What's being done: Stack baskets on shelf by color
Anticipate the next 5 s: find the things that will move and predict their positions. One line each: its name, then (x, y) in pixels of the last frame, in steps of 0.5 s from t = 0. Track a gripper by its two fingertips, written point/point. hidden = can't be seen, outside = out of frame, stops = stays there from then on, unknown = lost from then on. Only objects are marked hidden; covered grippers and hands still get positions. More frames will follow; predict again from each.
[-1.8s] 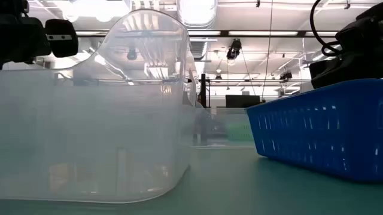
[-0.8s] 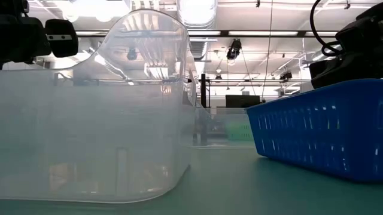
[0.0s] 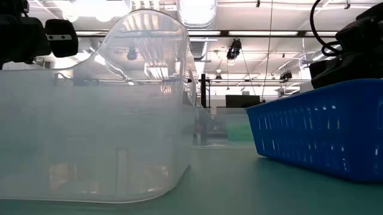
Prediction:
robot's left gripper: (33, 38)/(31, 38) (33, 38)/(31, 38) (33, 38)/(31, 38) (33, 38)/(32, 38) (33, 38)/(31, 38) (33, 38)/(31, 38) (33, 38)/(31, 38) (38, 37)/(36, 37) outside outside outside
robot's right gripper: (317, 95)/(317, 95) (317, 95)/(317, 95) (317, 95)/(317, 95) (317, 95)/(317, 95) (317, 95)/(317, 95) (317, 95)/(317, 95) (316, 93)/(316, 93) (303, 69)/(303, 69) (298, 35)/(298, 35) (297, 31)/(297, 31) (272, 2)/(272, 2)

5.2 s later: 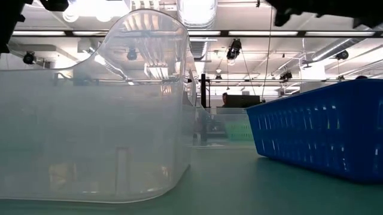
clear plastic bin: (229, 126) (229, 126) (229, 126) (229, 126) (229, 126) (229, 126) (229, 126) (227, 119) (232, 61) (223, 40) (198, 43)
robot's right gripper: outside (212, 8)/(212, 8) (208, 40)/(208, 40) (192, 59)/(202, 65) (173, 84)/(187, 88) (181, 97)/(194, 99) (183, 118)/(193, 117) (205, 107)/(206, 107) (224, 32)/(224, 32) (228, 10)/(228, 10) outside

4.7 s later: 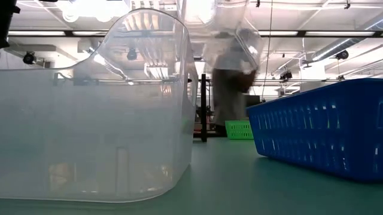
clear plastic bin: (219, 31) (185, 51) (150, 71) (139, 99) (136, 109) (134, 113) stops
robot's left gripper: outside outside outside outside outside outside outside outside outside outside (129, 51)/(129, 51)
robot's right gripper: outside outside (149, 28)/(149, 28) (140, 87)/(140, 87) (139, 90)/(140, 90) (149, 65)/(151, 65) (165, 97)/(165, 97) (156, 110)/(156, 110) (163, 73)/(163, 73) (192, 26)/(192, 26) (210, 19)/(210, 19)

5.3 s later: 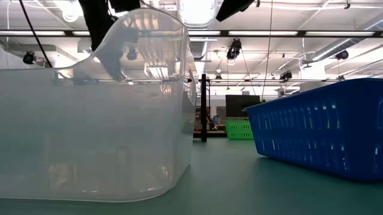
robot's left gripper: (115, 79)/(115, 79) (91, 89)/(91, 89) (84, 95)/(84, 95) (90, 92)/(90, 92) (93, 103)/(93, 103) (85, 94)/(85, 94) (135, 76)/(135, 75) (119, 90)/(119, 90) (103, 91)/(103, 91) (98, 86)/(98, 86) (89, 93)/(89, 93)
robot's right gripper: (219, 19)/(219, 19) (225, 11)/(225, 11) (231, 22)/(231, 22) (232, 25)/(232, 25) (234, 25)/(234, 25) (233, 24)/(233, 24) (231, 23)/(231, 23) (232, 24)/(232, 24) (236, 33)/(236, 33) (241, 43)/(241, 43) (237, 41)/(237, 41)

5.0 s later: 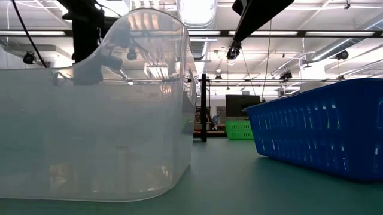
robot's left gripper: (89, 93)/(89, 93) (91, 97)/(91, 97) (95, 88)/(96, 88) (100, 85)/(100, 85) (107, 92)/(107, 93) (125, 51)/(125, 51) (126, 13)/(126, 12) (128, 16)/(128, 16) (126, 3)/(126, 2) outside outside
robot's right gripper: (237, 41)/(237, 41) (237, 41)/(237, 41) (237, 41)/(237, 41) (236, 42)/(236, 42) (234, 42)/(234, 42) (235, 43)/(235, 43) (232, 48)/(232, 48) (247, 80)/(245, 79) (232, 97)/(239, 99) (225, 103)/(232, 105) (221, 117)/(228, 119)

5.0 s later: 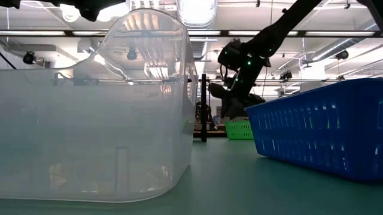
green plastic basket: (243, 130) (242, 127) (242, 125) (241, 122) (208, 105) (175, 87) (149, 73) hidden hidden hidden hidden
robot's left gripper: outside outside (126, 0)/(126, 0) (126, 1)/(126, 0) (127, 1)/(126, 0) outside outside outside outside outside outside
robot's right gripper: (221, 117)/(228, 119) (228, 124)/(234, 125) (229, 124)/(233, 124) (235, 112)/(235, 112) (216, 60)/(216, 60) (182, 34)/(182, 34) (153, 72)/(153, 72) (149, 93)/(149, 93) (148, 95)/(149, 95) (152, 97)/(153, 96) (168, 57)/(168, 58)

